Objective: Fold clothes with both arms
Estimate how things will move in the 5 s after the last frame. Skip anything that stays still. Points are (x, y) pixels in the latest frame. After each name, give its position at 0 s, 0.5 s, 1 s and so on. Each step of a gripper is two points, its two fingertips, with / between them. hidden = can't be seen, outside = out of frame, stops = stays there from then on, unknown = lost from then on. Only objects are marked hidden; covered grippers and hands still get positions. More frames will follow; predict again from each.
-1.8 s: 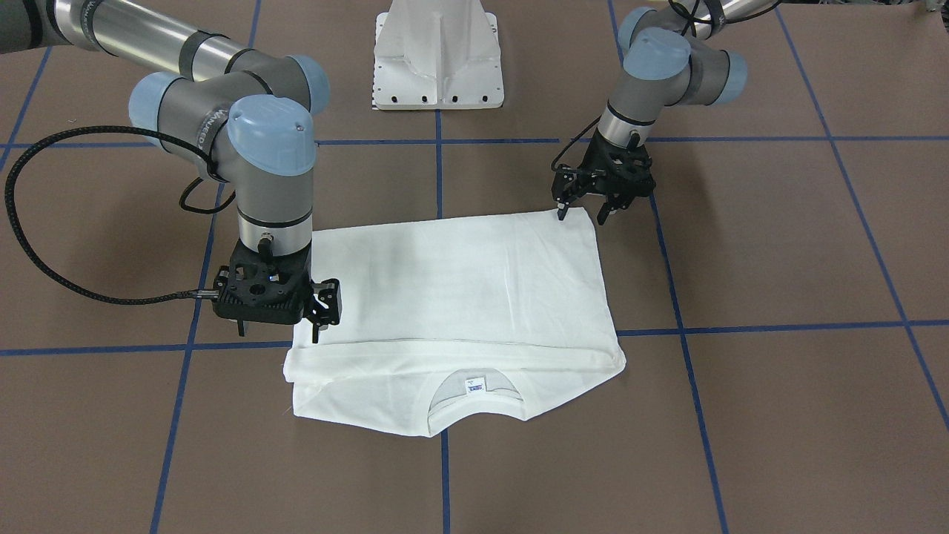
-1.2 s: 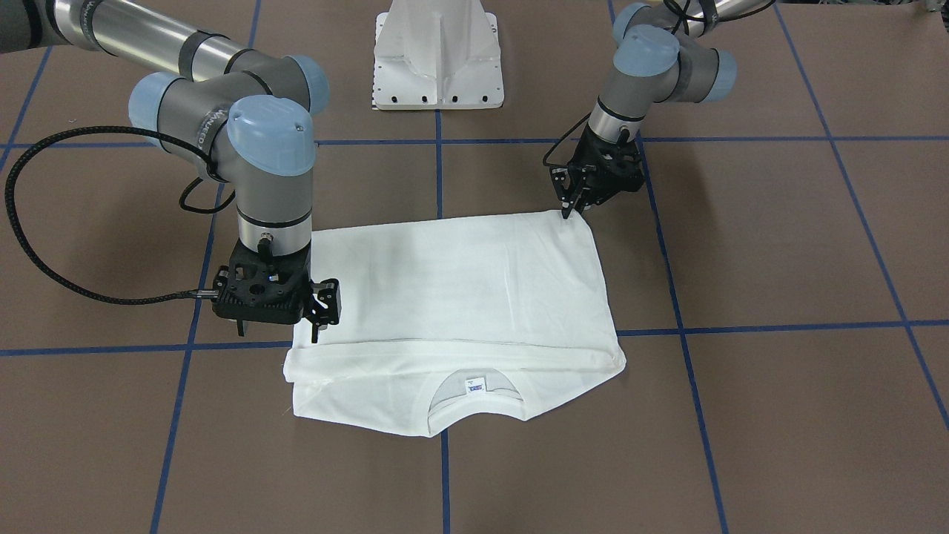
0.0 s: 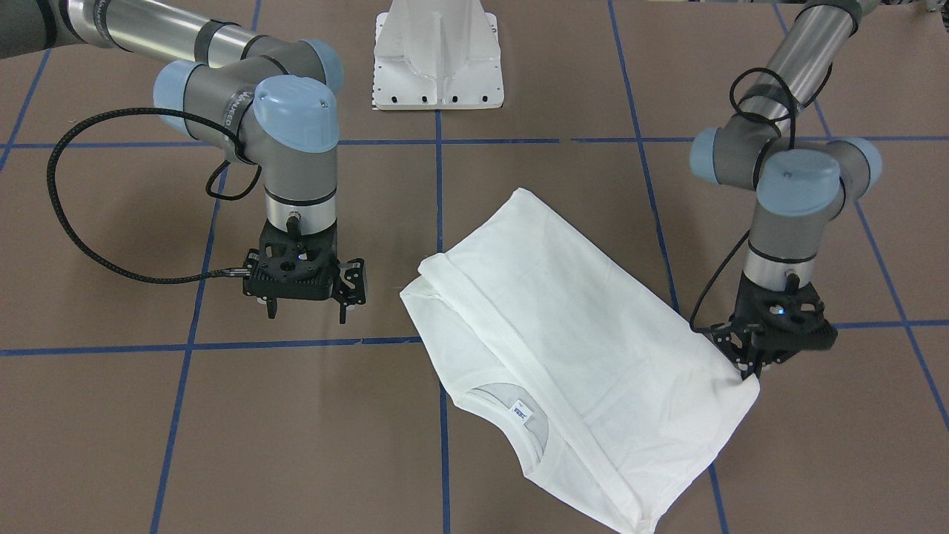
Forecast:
white T-shirt: (581, 363) (595, 388) (601, 398) (601, 398) (601, 398) (601, 398) (601, 398) (599, 397) (577, 389) (553, 380) (516, 365)
robot's left gripper: (748, 375)/(745, 375) (768, 480)/(765, 480) (793, 449)/(749, 441) (819, 415)/(751, 403) (825, 407)/(758, 395) stops
robot's right gripper: (340, 320)/(276, 315) (377, 297)/(316, 293) (450, 308)/(392, 299) (494, 356)/(444, 345) (496, 383)/(450, 374) (495, 380)/(452, 373) (495, 380)/(454, 373) (484, 380)/(467, 378) (482, 372)/(480, 372) (426, 319)/(424, 319) (364, 270)/(360, 270)

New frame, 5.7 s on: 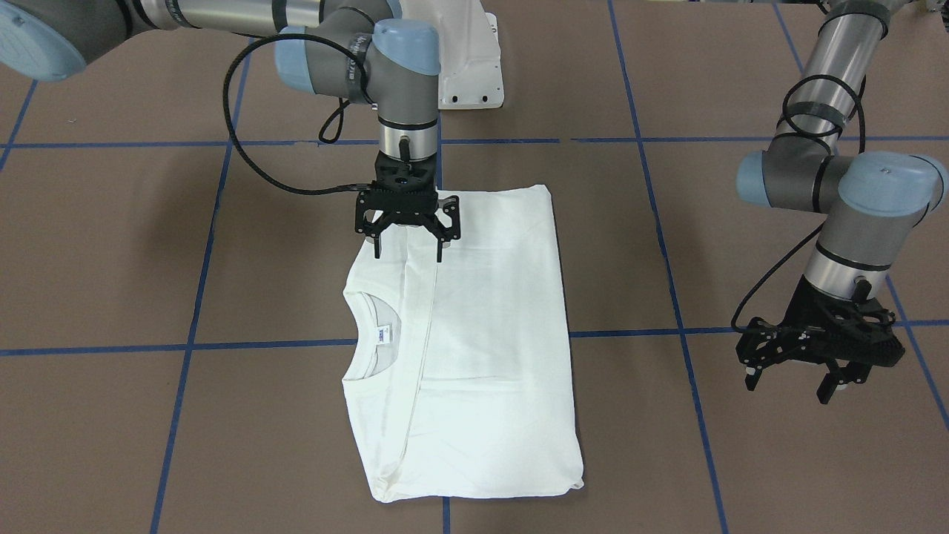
robot's right gripper: (436, 260)/(381, 257) (459, 251)/(408, 244) (449, 234)/(400, 226) (442, 228)/(395, 219) (412, 223)/(366, 214) (334, 200)/(284, 192) (397, 199)/(345, 200) (455, 211)/(415, 219) (440, 211)/(418, 218) (429, 212)/(421, 215) (412, 213)/(411, 213)

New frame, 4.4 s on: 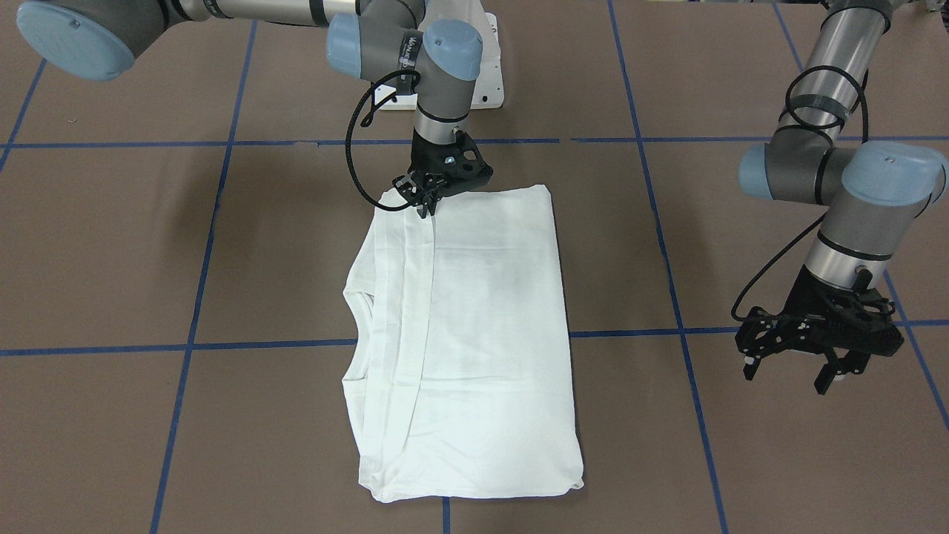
robot's left gripper: (816, 390)/(750, 376) (816, 389)/(750, 375) (816, 388)/(750, 374) (810, 383)/(745, 368) (753, 298)/(697, 281) (641, 208)/(594, 196) (558, 178)/(513, 175) (544, 181)/(503, 180) (540, 185)/(502, 184) (537, 193)/(499, 190) (539, 195)/(503, 193)
robot's right gripper: (431, 212)/(420, 216) (416, 214)/(416, 214) (367, 200)/(365, 201) (384, 193)/(356, 196) (400, 171)/(346, 181) (375, 170)/(322, 179) stops

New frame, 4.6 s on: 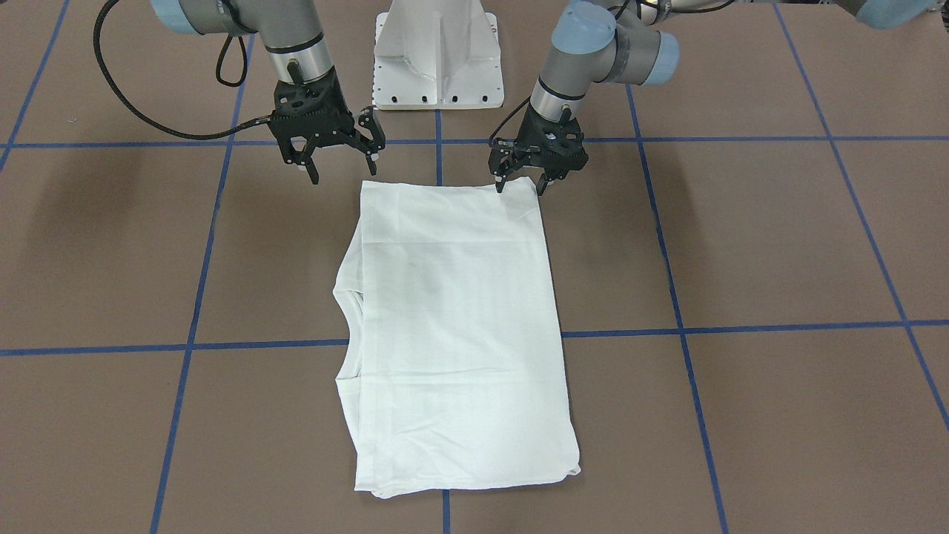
robot's left gripper: (537, 193)/(500, 190) (538, 196)/(503, 193) (535, 197)/(507, 196) (521, 196)/(518, 196) (518, 193)/(515, 193) stops
robot's right gripper: (372, 174)/(320, 182) (371, 175)/(319, 183) (371, 176)/(318, 184) (371, 180)/(319, 183) (381, 175)/(346, 165) (396, 187)/(361, 172) (398, 204)/(364, 187) (395, 210)/(362, 192) (395, 211)/(366, 196) (391, 212)/(361, 195) (389, 212)/(359, 195)

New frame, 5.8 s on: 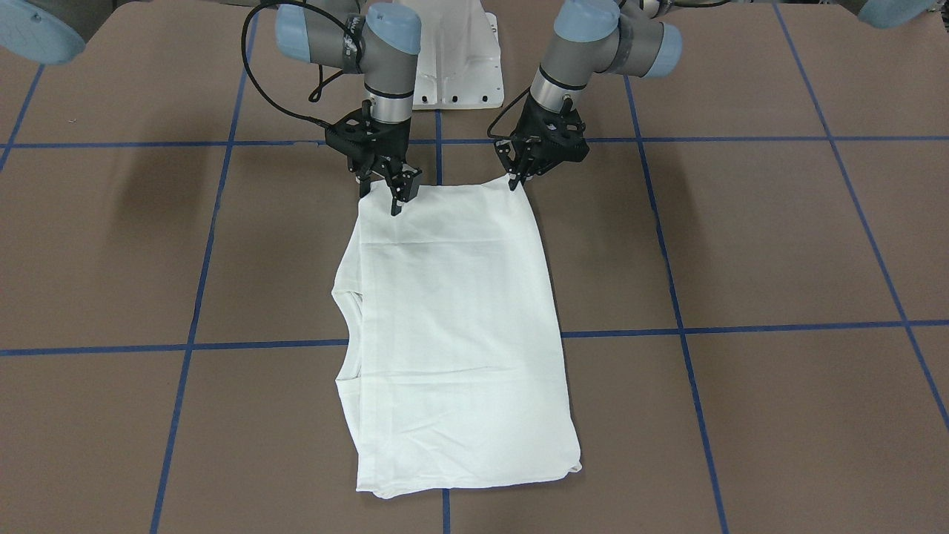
white T-shirt: (455, 340) (455, 340) (458, 335) (455, 273) (453, 208) (458, 238) (464, 267) (466, 282) stops
robot's left gripper: (516, 189)/(513, 188) (516, 189)/(513, 188) (513, 184)/(511, 183) (515, 127)/(512, 126) (526, 76)/(522, 76) (546, 156)/(543, 156) (561, 253)/(558, 253) (559, 307)/(556, 307) (598, 316)/(561, 314) (641, 304)/(582, 295) (645, 304)/(585, 295)
robot's right gripper: (394, 214)/(366, 197) (392, 215)/(374, 204) (386, 211)/(383, 210) (372, 149)/(369, 147) (368, 107)/(364, 105) (393, 164)/(389, 163) (406, 237)/(403, 235) (410, 278)/(405, 276) (436, 289)/(392, 270) (460, 266)/(411, 248) (452, 288)/(404, 269)

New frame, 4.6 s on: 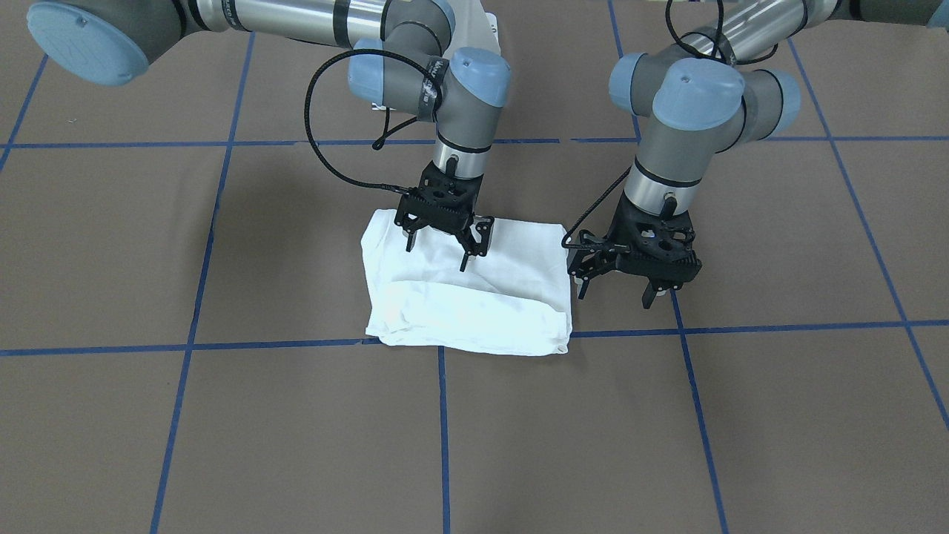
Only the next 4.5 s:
robot's left gripper: (642, 304)/(583, 295) (645, 303)/(585, 294) (648, 298)/(587, 287) (636, 292)/(577, 286) (610, 323)/(555, 325) (625, 390)/(571, 398) (692, 419)/(630, 422) (755, 331)/(688, 320) (912, 240)/(837, 221) outside
robot's right gripper: (460, 268)/(411, 250) (448, 295)/(399, 276) (413, 385)/(360, 365) (424, 405)/(365, 389) (407, 377)/(347, 369) (383, 364)/(323, 358) (375, 363)/(314, 358) (270, 341)/(201, 344) (41, 280)/outside outside

